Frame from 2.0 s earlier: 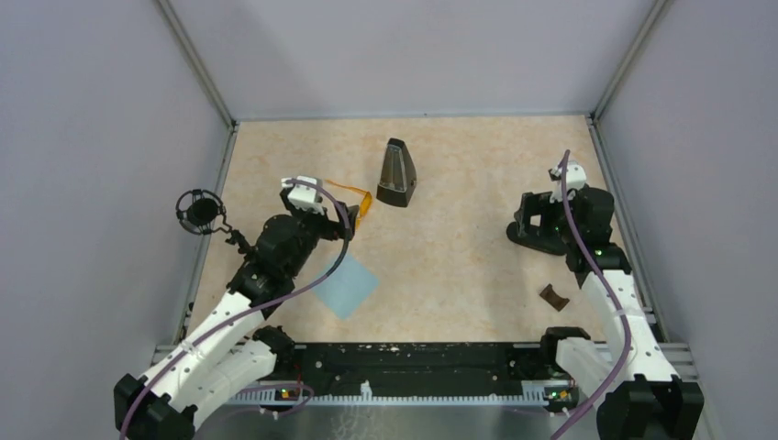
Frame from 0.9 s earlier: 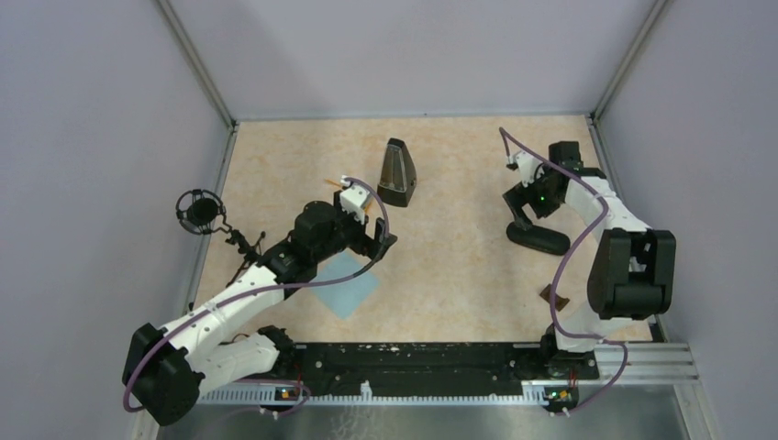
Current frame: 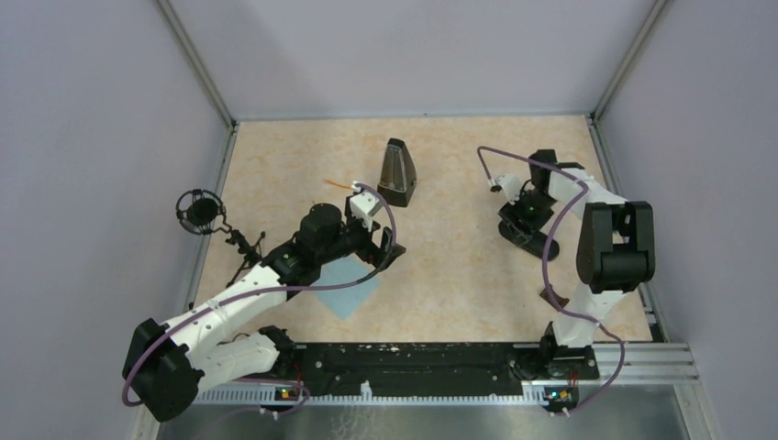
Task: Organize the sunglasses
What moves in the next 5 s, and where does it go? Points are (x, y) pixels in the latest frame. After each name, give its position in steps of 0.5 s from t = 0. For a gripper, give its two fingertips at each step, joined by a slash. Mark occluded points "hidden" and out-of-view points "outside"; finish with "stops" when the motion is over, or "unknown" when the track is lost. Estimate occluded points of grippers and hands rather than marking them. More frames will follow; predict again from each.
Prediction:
black glasses case: (529, 239) (490, 230) (486, 231) (486, 231) (483, 232) (481, 232) (481, 232) (483, 233) (462, 245) (453, 231) (456, 224)
robot's left gripper: (381, 227)/(404, 248) (379, 229)/(403, 249) (402, 225)/(431, 238) (469, 206)/(502, 211) (464, 226)/(495, 231) (462, 229)/(490, 240) (463, 234)/(484, 247) (469, 236)/(487, 249) (450, 251)/(469, 259) (446, 241)/(457, 242) (455, 234)/(458, 235)
robot's right gripper: (519, 243)/(530, 230) (466, 226)/(495, 223) (503, 210)/(531, 216) (550, 193)/(580, 202) (543, 196)/(571, 204) (539, 199)/(565, 207) (537, 202)/(563, 209) (536, 204)/(561, 211) (529, 206)/(552, 211) (483, 222)/(491, 216) (460, 225)/(465, 213)

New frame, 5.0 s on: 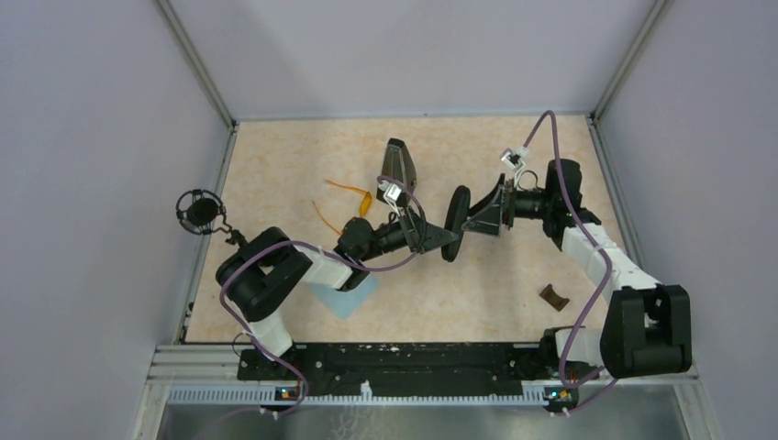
black glasses case: (456, 224) (457, 226) (457, 226) (456, 231) (455, 237) (452, 238) (436, 253) (432, 268) (432, 264) (432, 265) (435, 257)
robot's left gripper: (455, 234)/(458, 235) (456, 236)/(458, 237) (457, 237)/(458, 237) (457, 239)/(458, 239) (447, 243)/(447, 243) (438, 235)/(436, 228) (433, 222)/(433, 222) (431, 218)/(435, 215) (397, 210)/(419, 209) (361, 227)/(385, 228) (361, 225)/(385, 226)
robot's right gripper: (460, 225)/(465, 213) (458, 229)/(457, 218) (458, 227)/(456, 217) (457, 226)/(456, 218) (459, 239)/(457, 230) (464, 256)/(463, 245) (467, 250)/(465, 239) (468, 250)/(469, 235) (452, 273)/(451, 259) (440, 285)/(439, 280) (442, 274)/(442, 274)

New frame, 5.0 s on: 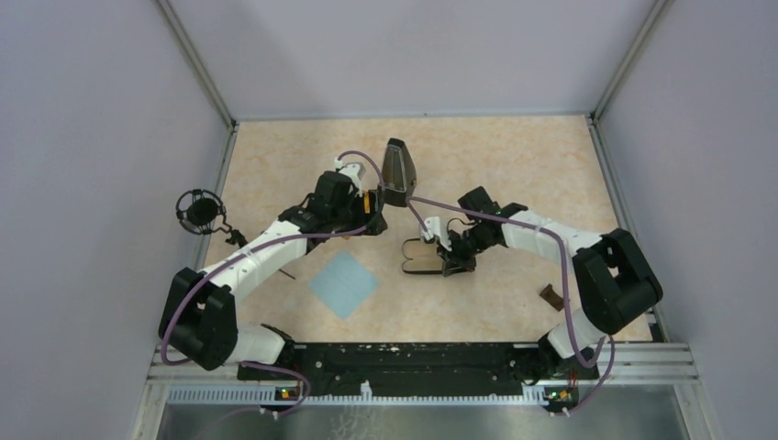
black glasses case: (435, 256) (457, 224) (457, 219) (458, 216) stops
light blue cleaning cloth: (344, 286) (344, 286) (344, 286) (344, 286) (344, 286) (344, 286) (344, 286) (344, 286) (345, 286) (372, 286) (410, 293)
robot's left gripper: (361, 225)/(385, 225) (361, 225)/(385, 226) (363, 225)/(386, 226) (366, 226)/(389, 228) (368, 227)/(391, 229) (368, 233)/(390, 235) (374, 250)/(374, 250) (375, 268)/(375, 268) (369, 277)/(369, 277) (394, 284)/(394, 284) (439, 293)/(439, 293)
robot's right gripper: (443, 273)/(443, 273) (461, 241)/(461, 240) (462, 234)/(462, 234) (463, 233)/(463, 229) (464, 229)/(465, 221) (465, 230)/(468, 211) (469, 206)/(483, 188) (475, 217)/(504, 199) (476, 217)/(504, 199) (479, 217)/(508, 200) (507, 190)/(540, 180)

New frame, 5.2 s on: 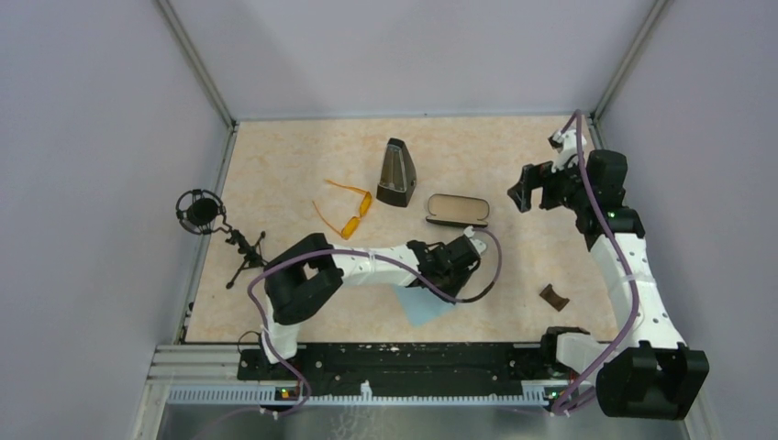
light blue cleaning cloth: (424, 295) (442, 303) (445, 301) (445, 300) stops
robot's left gripper: (452, 298)/(452, 298) (469, 313)/(471, 315) (423, 262)/(452, 280) (380, 263)/(410, 269) (379, 271)/(404, 276) (380, 272)/(403, 276) (381, 272)/(404, 276) (386, 275)/(405, 280) (408, 271)/(421, 276) (417, 272)/(423, 274) (421, 274)/(421, 274)
robot's right gripper: (510, 190)/(543, 180) (508, 192)/(540, 182) (500, 212)/(524, 196) (465, 259)/(474, 247) (456, 276)/(464, 264) (454, 274)/(457, 269) (457, 272)/(458, 270) (460, 269)/(460, 269) stops

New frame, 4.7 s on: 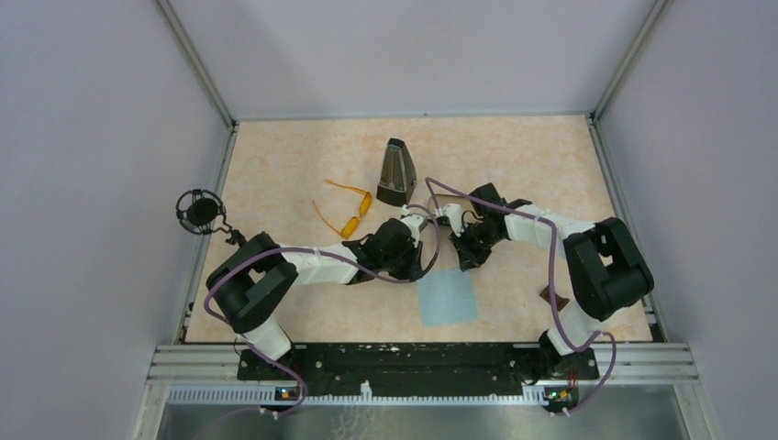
robot's left gripper: (419, 273)/(422, 275) (421, 273)/(421, 273) (424, 256)/(424, 256) (424, 256)/(424, 256) (421, 262)/(421, 262) (422, 272)/(422, 272) (425, 277)/(425, 277) (424, 280)/(424, 280) (424, 288)/(424, 288) (423, 290)/(424, 291) (418, 278)/(431, 287)
robot's right gripper: (462, 268)/(462, 268) (463, 267)/(463, 267) (467, 261)/(468, 261) (466, 254)/(466, 253) (465, 259)/(465, 259) (466, 270)/(466, 270) (467, 278)/(467, 278) (466, 284)/(466, 284) (467, 290)/(467, 289) (465, 295)/(465, 293) (466, 291)/(467, 286)

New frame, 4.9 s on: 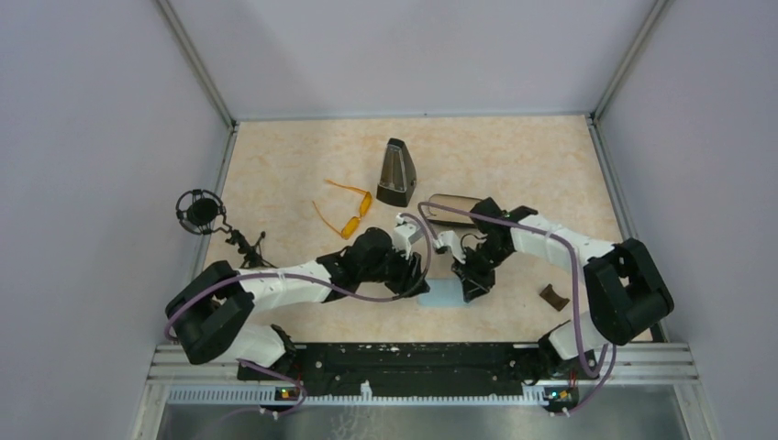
light blue cleaning cloth: (445, 293) (445, 293) (445, 293) (445, 293) (445, 293) (446, 291) (449, 283) (453, 266) (455, 254) (457, 243) (458, 230)
robot's left gripper: (420, 281)/(429, 288) (408, 271)/(425, 280) (412, 271)/(426, 279) (414, 273)/(425, 279) (420, 276)/(425, 279) (422, 280)/(422, 280) (427, 272)/(427, 272) (436, 249)/(436, 249) (437, 240)/(437, 240) (435, 234)/(435, 234) (438, 217)/(438, 217)
robot's right gripper: (465, 299)/(466, 295) (470, 279)/(472, 271) (468, 283)/(469, 278) (468, 282)/(468, 282) (468, 282)/(469, 281) (468, 282)/(468, 281) (470, 271)/(470, 271) (474, 256)/(474, 255) (475, 245)/(475, 245) (476, 232)/(476, 231) (477, 223)/(477, 223)

